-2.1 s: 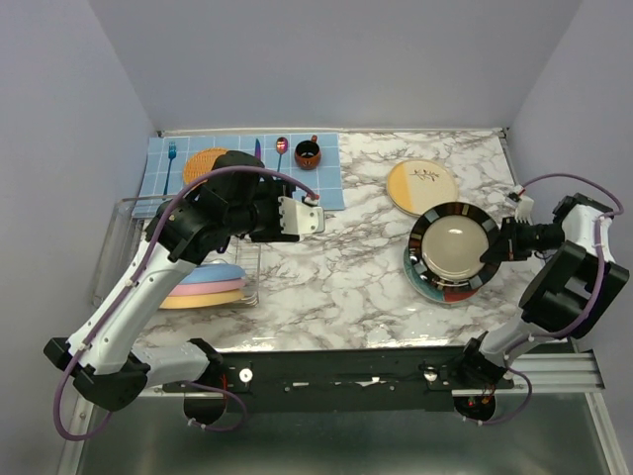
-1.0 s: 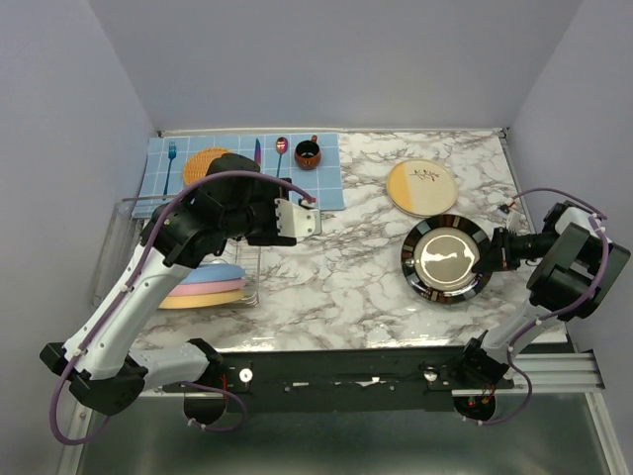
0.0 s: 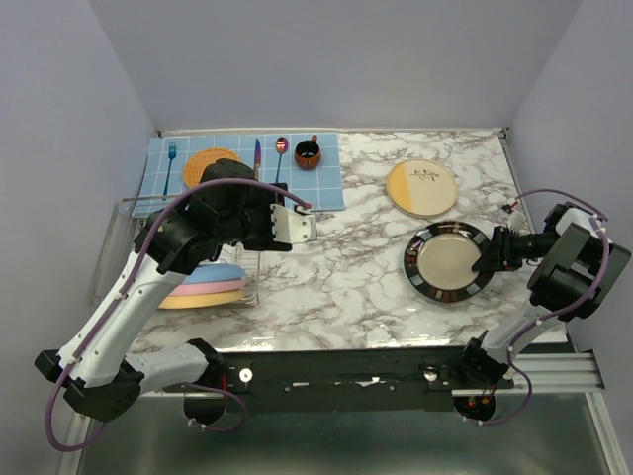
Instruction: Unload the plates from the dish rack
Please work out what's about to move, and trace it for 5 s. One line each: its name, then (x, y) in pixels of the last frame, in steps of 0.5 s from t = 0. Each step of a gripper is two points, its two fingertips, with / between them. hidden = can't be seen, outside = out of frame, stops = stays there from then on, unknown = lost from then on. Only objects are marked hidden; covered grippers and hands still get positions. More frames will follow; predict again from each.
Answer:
robot's left gripper: (275, 197)/(278, 229) (274, 200)/(276, 232) (274, 202)/(276, 233) (273, 204)/(275, 236) (272, 208)/(274, 239) (271, 211)/(272, 242) (263, 207)/(264, 239) (239, 234)/(234, 263) (194, 233)/(192, 263) (164, 253)/(167, 283) (162, 257)/(170, 285)
robot's right gripper: (473, 268)/(478, 269) (474, 270)/(481, 272) (477, 269)/(486, 271) (477, 271)/(487, 273) (474, 278)/(484, 280) (478, 276)/(489, 277) (487, 267)/(500, 267) (491, 256)/(508, 254) (479, 268)/(495, 267) (477, 265)/(492, 264) (474, 264)/(487, 262)

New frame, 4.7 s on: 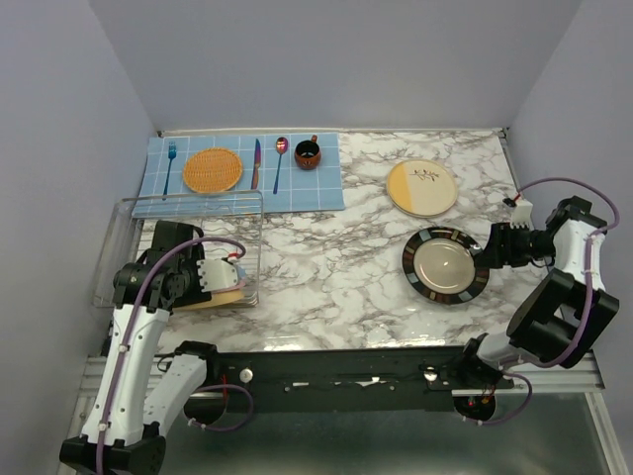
cream plate with small print: hidden hidden hidden (156, 275) (153, 270) (151, 263) (158, 230) (170, 181) (254, 202) (319, 237) (331, 249)
robot's left gripper: (166, 263)/(171, 292) (159, 257)/(168, 284) (152, 259)/(159, 282) (152, 266)/(156, 277) (151, 250)/(151, 250) (146, 242)/(146, 242) (141, 202)/(141, 202) (135, 158)/(135, 158) (225, 166)/(225, 166) (305, 202)/(305, 202) (347, 213)/(347, 213)
robot's right gripper: (475, 263)/(490, 262) (472, 265)/(485, 263) (468, 268)/(480, 267) (466, 272)/(478, 271) (463, 276)/(475, 276) (461, 276)/(472, 276) (459, 278)/(469, 278) (459, 277)/(469, 277) (467, 264)/(480, 262) (475, 245)/(492, 240) (476, 247)/(493, 243)

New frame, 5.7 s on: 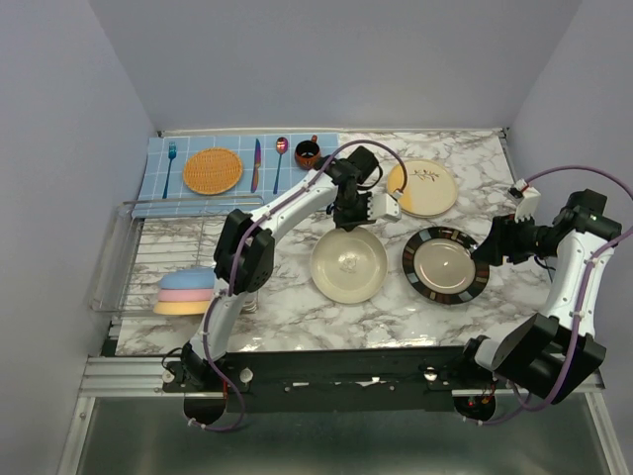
robot's left gripper: (349, 231)/(349, 231) (349, 237)/(349, 239) (355, 224)/(355, 231) (351, 224)/(351, 233) (330, 175)/(332, 196) (250, 224)/(250, 249) (185, 204)/(196, 230) (138, 238)/(153, 260) (138, 250)/(153, 272) (129, 254)/(146, 273) (124, 248)/(142, 267)
robot's right gripper: (472, 255)/(489, 250) (472, 257)/(489, 251) (470, 261)/(486, 255) (468, 264)/(484, 259) (467, 262)/(483, 257) (447, 258)/(461, 248) (360, 256)/(368, 233) (322, 244)/(329, 219) (273, 266)/(275, 238) (229, 296)/(229, 267) (231, 298)/(231, 271)

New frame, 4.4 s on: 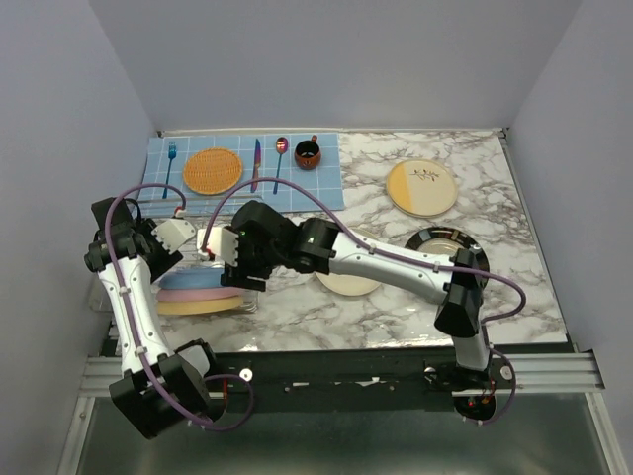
blue plate: (202, 280) (200, 281) (200, 282) (200, 282) (200, 281) (200, 278) (200, 275) (201, 272) (203, 269) (204, 261) (216, 250)
robot's left gripper: (135, 254)/(151, 273) (124, 249)/(142, 267) (124, 247)/(142, 266) (123, 246)/(141, 264) (124, 241)/(143, 259) (126, 236)/(146, 254) (122, 226)/(144, 243) (122, 223)/(144, 240) (120, 211)/(146, 227) (109, 191)/(145, 204) (89, 173)/(130, 179)
robot's right gripper: (238, 285)/(239, 255) (227, 296)/(228, 268) (236, 298)/(236, 270) (235, 293)/(236, 265) (233, 293)/(233, 265) (230, 286)/(231, 259) (229, 280)/(230, 261) (231, 273)/(232, 263) (234, 269)/(235, 260) (236, 258)/(237, 250) (238, 218)/(238, 218)

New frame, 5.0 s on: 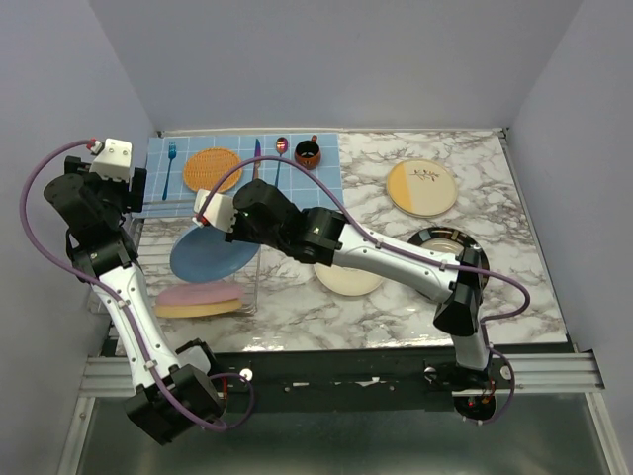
blue plate: (216, 250) (239, 222) (306, 187) (344, 221) (349, 236) (355, 241) (356, 248) (354, 251) (348, 255) (349, 255) (352, 262)
robot's left gripper: (88, 172)/(129, 178) (81, 168)/(124, 173) (98, 168)/(138, 176) (122, 179)/(158, 193) (132, 187)/(166, 204) (137, 193)/(170, 210) (140, 196)/(172, 213) (143, 202)/(175, 220) stops
robot's right gripper: (239, 216)/(239, 216) (249, 205)/(249, 205) (339, 152)/(339, 152) (371, 213)/(371, 213) (374, 219)/(374, 219) (378, 224)/(378, 224) (380, 231)/(380, 231) (377, 234)/(377, 234) (370, 237)/(370, 237) (371, 238)/(371, 238) (375, 244)/(375, 244)

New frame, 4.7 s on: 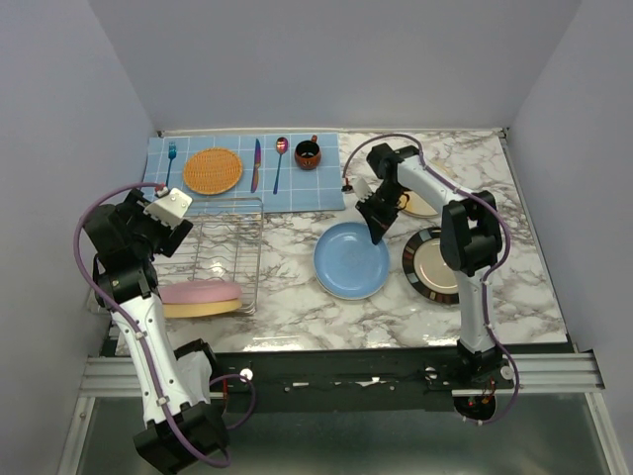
robot's left gripper: (143, 204)/(175, 223) (144, 205)/(175, 224) (144, 205)/(175, 224) (154, 208)/(181, 233) (172, 249)/(185, 281) (171, 235)/(189, 263) (185, 235)/(200, 265) (207, 246)/(215, 279) (211, 254)/(213, 286) (226, 261)/(223, 293) (233, 268)/(227, 299)
robot's right gripper: (374, 242)/(374, 242) (374, 245)/(377, 242) (373, 244)/(380, 236) (368, 215)/(382, 198) (365, 230)/(378, 211) (361, 236)/(373, 218) (356, 240)/(367, 221) (354, 246)/(365, 228) (355, 248)/(367, 231) stops

